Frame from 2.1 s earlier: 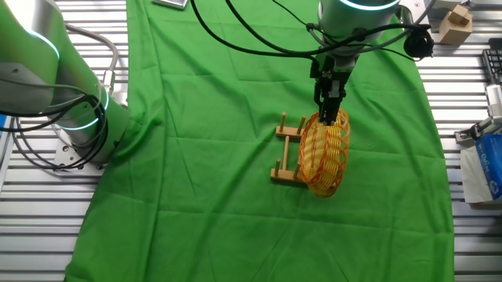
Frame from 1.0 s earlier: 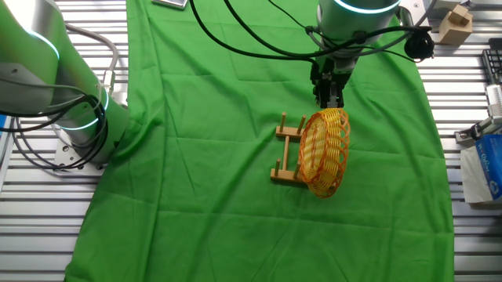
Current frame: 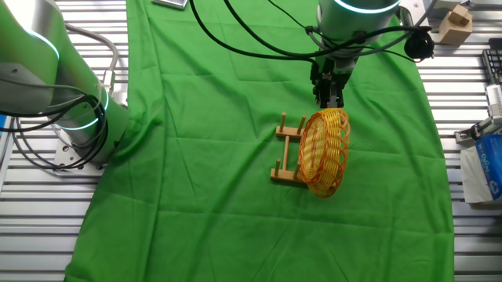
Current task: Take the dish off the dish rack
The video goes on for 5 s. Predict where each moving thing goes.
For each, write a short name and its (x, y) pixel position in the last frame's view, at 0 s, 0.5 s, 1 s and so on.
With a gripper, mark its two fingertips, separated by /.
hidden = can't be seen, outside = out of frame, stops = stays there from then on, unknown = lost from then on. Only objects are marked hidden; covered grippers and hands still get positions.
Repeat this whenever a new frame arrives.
gripper: (320, 102)/(320, 102) (320, 102)/(320, 102) (320, 102)/(320, 102) (320, 102)/(320, 102) (320, 102)/(320, 102) (322, 106)/(322, 106) (336, 113)/(336, 113) (341, 124)/(341, 124) (347, 128)/(347, 128) (350, 132)/(350, 132) (357, 136)/(357, 136)

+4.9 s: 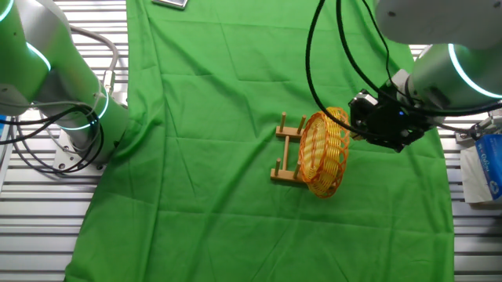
gripper: (357, 136)/(357, 136) (357, 138)/(357, 138) (353, 135)/(361, 142) (349, 133)/(363, 146) (349, 135)/(363, 148) (347, 136)/(361, 148) (339, 133)/(359, 150) (338, 133)/(359, 150) (339, 136)/(353, 147) (336, 136)/(350, 147) (332, 133)/(346, 144)

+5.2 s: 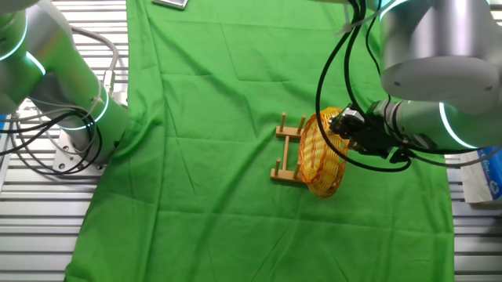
wooden dish rack: (307, 154) (307, 154) (307, 153) (307, 153) (308, 153) (309, 154) (311, 154) (312, 154) (315, 154) stops
gripper: (332, 133)/(346, 144) (335, 135)/(342, 141) (338, 136)/(342, 139) (337, 135)/(341, 139) (336, 135)/(339, 138) (339, 134)/(341, 137) (338, 134)/(339, 136) stops

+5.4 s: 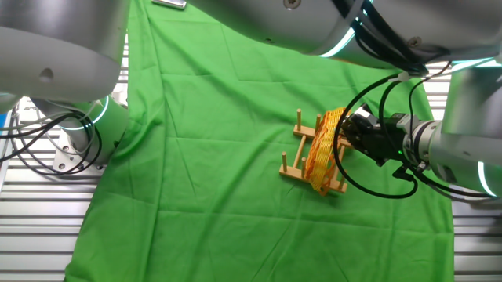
gripper: (338, 130)/(340, 132) (338, 130)/(340, 132) (339, 129)/(340, 130) (340, 127)/(341, 128) (338, 126)/(339, 127) (339, 125)/(340, 127) (337, 125)/(337, 126) stops

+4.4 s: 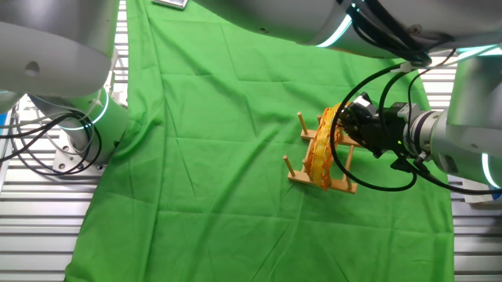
orange woven basket dish: (325, 146) (325, 146) (325, 146) (325, 145) (324, 145) (324, 145) (322, 144) (321, 143) (321, 140) (322, 136) (322, 133)
gripper: (336, 121)/(337, 122) (335, 121)/(336, 122) (336, 122)/(337, 123) (335, 121)/(335, 122) (337, 122)/(337, 123) (335, 121)/(336, 122) (332, 121)/(333, 122) (331, 116)/(331, 117) (330, 115)/(330, 116) (331, 111)/(332, 113) (331, 108)/(332, 110)

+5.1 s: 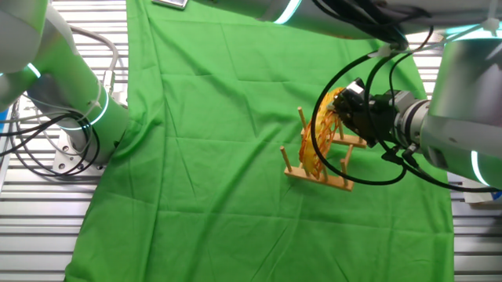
orange woven basket dish: (322, 132) (321, 129) (318, 127) (320, 121) (321, 113) (321, 106) (321, 103) (322, 103) (324, 103) stops
wooden dish rack: (323, 152) (329, 161) stops
gripper: (331, 108)/(332, 109) (331, 103)/(331, 105) (328, 100)/(329, 101) (330, 91)/(331, 92) (333, 83)/(333, 85) (330, 73)/(330, 74) (332, 71)/(332, 72) (330, 72)/(330, 73) (331, 72)/(332, 73) (330, 72)/(331, 73) (331, 63)/(332, 65)

